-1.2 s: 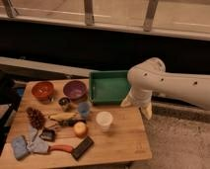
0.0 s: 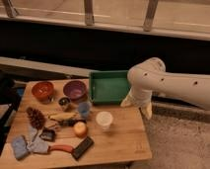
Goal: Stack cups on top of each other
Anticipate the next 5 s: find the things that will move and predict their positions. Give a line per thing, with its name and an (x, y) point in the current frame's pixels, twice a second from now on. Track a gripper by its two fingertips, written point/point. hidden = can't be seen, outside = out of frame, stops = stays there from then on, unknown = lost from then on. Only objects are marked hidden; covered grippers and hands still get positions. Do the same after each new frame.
robot's right gripper: (126, 105)/(151, 116) (126, 105)/(151, 116) (126, 104)/(150, 115) (113, 98)/(137, 105) (96, 94)/(119, 98) (83, 96)/(105, 92) (81, 98)/(103, 94) (82, 104)/(103, 101) (87, 106)/(107, 106) (89, 107)/(106, 109) (92, 109)/(97, 109)

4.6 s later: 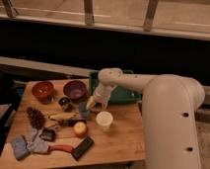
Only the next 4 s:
blue plastic cup: (84, 109) (85, 106) (85, 103) (90, 101) (98, 100) (104, 99) (105, 105) (105, 110) (105, 114)
robot's right gripper: (90, 107)/(104, 109) (92, 109)/(96, 109) (92, 105)/(95, 106) (95, 94)/(99, 94) (111, 90)/(115, 90) (113, 101)/(118, 101) (115, 111)/(120, 112) (105, 113)/(124, 115) (104, 112)/(125, 114)

